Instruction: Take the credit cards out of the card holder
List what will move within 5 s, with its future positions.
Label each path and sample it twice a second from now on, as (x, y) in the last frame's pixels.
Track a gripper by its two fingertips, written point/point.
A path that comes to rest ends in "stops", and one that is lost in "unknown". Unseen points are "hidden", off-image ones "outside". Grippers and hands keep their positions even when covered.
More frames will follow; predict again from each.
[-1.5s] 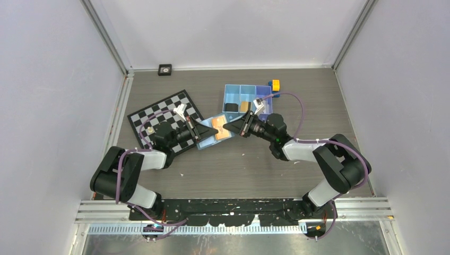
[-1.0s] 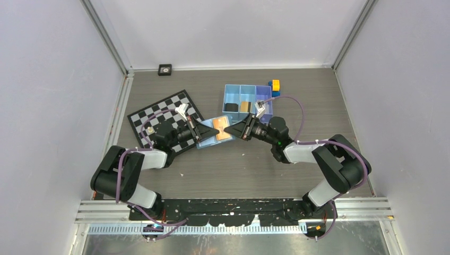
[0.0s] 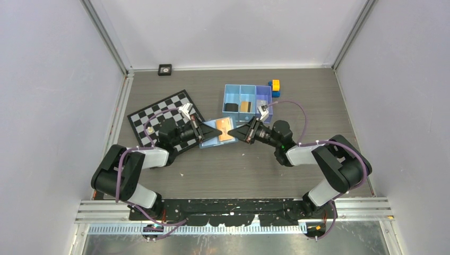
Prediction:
blue card holder: (219, 132) (221, 134) (223, 136) (225, 138) (229, 139) (233, 141) stops
orange credit card: (224, 129) (221, 127) (218, 125) (215, 123) (219, 126) (224, 128) (227, 129) (241, 120) (252, 112) (249, 109) (247, 107)
robot's left gripper: (221, 131)/(221, 131) (219, 129)/(219, 128) (216, 126)/(216, 126) (212, 126)/(212, 126) (212, 128)/(212, 128) (220, 132)/(220, 132) (225, 132)/(225, 132) (215, 134)/(223, 130) (199, 133)/(212, 127) (205, 139)/(217, 133) (206, 139)/(217, 134)
robot's right gripper: (229, 131)/(230, 132) (237, 127)/(237, 127) (237, 129)/(238, 130) (234, 136)/(234, 137) (240, 128)/(246, 134) (234, 130)/(240, 133) (227, 132)/(228, 132) (241, 124)/(241, 124) (259, 102)/(259, 102) (252, 107)/(253, 107) (246, 108)/(247, 108)

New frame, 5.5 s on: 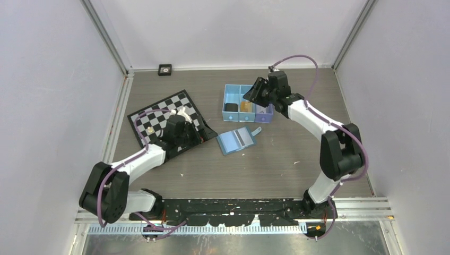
blue card holder: (236, 140) (236, 140) (236, 140) (237, 140) (239, 140) (236, 137) (234, 136) (228, 131) (225, 133) (225, 130) (227, 129)
robot's left gripper: (203, 140)/(216, 134) (192, 141)/(203, 129) (201, 144)/(212, 136) (217, 146)/(227, 141) (225, 145)/(233, 140) (228, 144)/(235, 141) (228, 142)/(228, 142) (222, 138)/(223, 138) (220, 140)/(220, 140) (220, 137)/(220, 137) (222, 136)/(222, 136)
robot's right gripper: (244, 98)/(251, 101) (244, 119)/(260, 122) (250, 127)/(268, 131) (247, 135)/(262, 139) (244, 134)/(259, 138) (243, 134)/(255, 137) (244, 136)/(256, 139) (250, 130)/(262, 134) (247, 127)/(259, 131) (245, 127)/(256, 131) (242, 128)/(251, 129)

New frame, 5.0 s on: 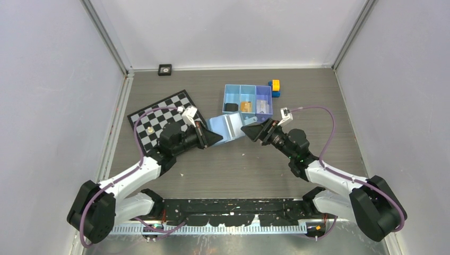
robot's right gripper: (242, 128)/(251, 129) (244, 127)/(249, 128) (244, 127)/(246, 128) (245, 127)/(249, 129) (247, 128)/(247, 128) (242, 129)/(244, 129) (240, 129)/(243, 130) (239, 130)/(242, 131) (242, 127)/(244, 128) (240, 129)/(240, 129) (232, 130)/(233, 130)

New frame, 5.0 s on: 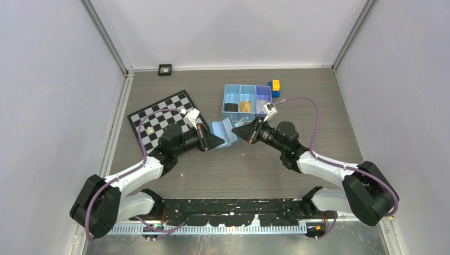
blue card holder: (224, 133) (225, 133) (227, 131) (228, 130) (225, 128) (224, 128) (223, 128) (224, 128) (228, 128) (231, 125) (233, 123)
robot's left gripper: (224, 140)/(224, 140) (224, 140)/(224, 140) (223, 139)/(224, 139) (222, 137)/(223, 138) (220, 136)/(220, 136) (220, 137)/(221, 137) (221, 136)/(221, 136) (221, 136)/(221, 136) (223, 131)/(223, 131) (227, 131)/(227, 131) (228, 131)/(228, 131)
robot's right gripper: (232, 130)/(233, 130) (230, 131)/(233, 131) (232, 133)/(236, 133) (241, 130)/(244, 130) (246, 130)/(248, 130) (243, 133)/(245, 133) (237, 135)/(240, 135) (245, 125)/(254, 128) (244, 125)/(250, 127) (248, 123)/(255, 126) (251, 121)/(257, 125)

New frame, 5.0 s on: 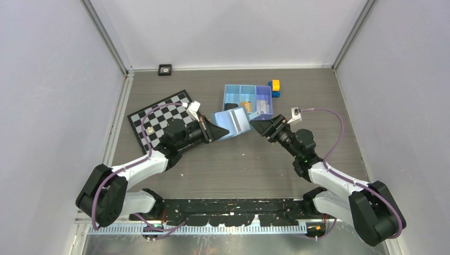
robot's right gripper: (251, 121)/(258, 125) (249, 122)/(254, 126) (255, 121)/(255, 121) (252, 122)/(253, 123) (245, 124)/(246, 125) stops

